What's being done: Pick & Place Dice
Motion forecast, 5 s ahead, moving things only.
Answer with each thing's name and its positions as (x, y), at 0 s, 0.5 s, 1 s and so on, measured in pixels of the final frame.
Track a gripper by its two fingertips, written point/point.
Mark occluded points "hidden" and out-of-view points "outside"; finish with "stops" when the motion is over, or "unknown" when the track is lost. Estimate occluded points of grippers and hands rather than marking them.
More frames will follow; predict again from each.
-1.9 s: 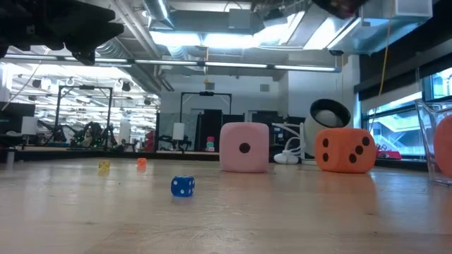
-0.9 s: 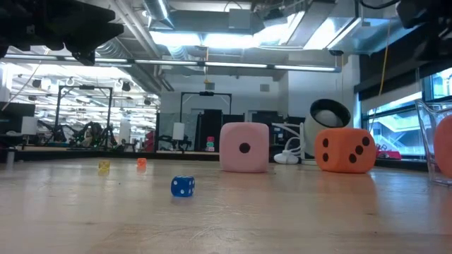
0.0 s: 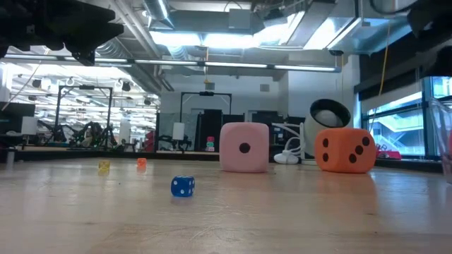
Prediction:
robot's left gripper: (123, 27)/(116, 16) (123, 26)/(116, 14) (123, 26)/(116, 14) (123, 26)/(116, 14) (123, 26)/(116, 15) (123, 23)/(116, 12) (123, 19)/(116, 7) (125, 24)/(120, 13) (126, 28)/(122, 18) (137, 27)/(132, 17) (139, 1)/outside
robot's right gripper: outside outside outside outside outside outside outside outside (277, 1)/(277, 5) (277, 10)/(277, 14) (265, 22)/(264, 25)

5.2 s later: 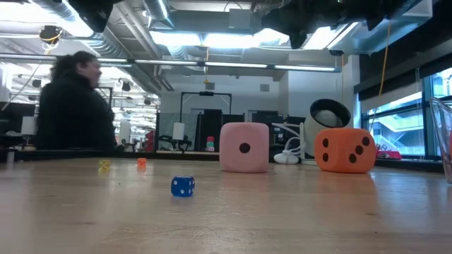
robot's left gripper: outside outside (149, 6)/outside (157, 27)/(151, 6) (162, 14)/outside (165, 13)/outside (163, 8)/outside outside (140, 67)/(142, 57) (122, 112)/(125, 111) (109, 142)/(112, 141)
robot's right gripper: (262, 20)/(261, 23) outside outside outside outside outside stops

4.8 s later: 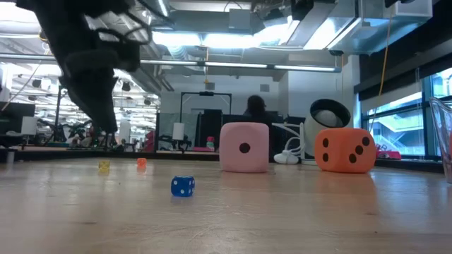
robot's left gripper: (113, 134)/(115, 134) (112, 147)/(115, 146) (111, 148)/(112, 146) (111, 153)/(112, 152) (100, 179)/(102, 179) (102, 179)/(103, 180) (113, 175)/(114, 175) (205, 103)/(205, 101) (258, 3)/outside outside outside

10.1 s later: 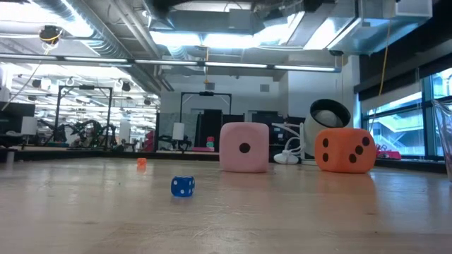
robot's left gripper: outside outside (146, 53)/(152, 49) (145, 99)/(150, 95) (147, 121)/(151, 116) (153, 148)/(154, 149) (151, 153)/(151, 155) (143, 156)/(143, 160) (144, 156)/(145, 159) (147, 165)/(148, 168) (146, 163)/(147, 166)
robot's right gripper: outside outside outside/(254, 3) stops

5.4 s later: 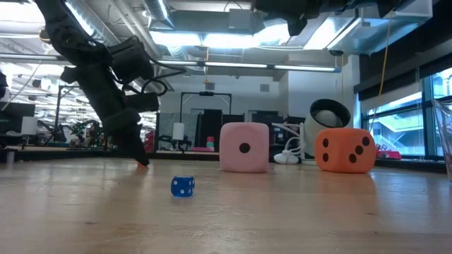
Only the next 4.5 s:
small orange die: (141, 162) (141, 162) (141, 162) (141, 162) (141, 162) (153, 155) (183, 112) hidden hidden hidden
robot's left gripper: (142, 166)/(143, 168) (140, 168)/(140, 169) (135, 170)/(135, 172) (135, 170)/(134, 172) (134, 171)/(134, 172) (150, 162)/(150, 161) (188, 118)/(188, 117) (242, 11)/(241, 8) outside outside
robot's right gripper: (255, 2)/(255, 5) (255, 2)/(255, 5) (255, 2)/(255, 5) (255, 2)/(255, 5) (255, 2)/(255, 5) outside outside outside outside outside

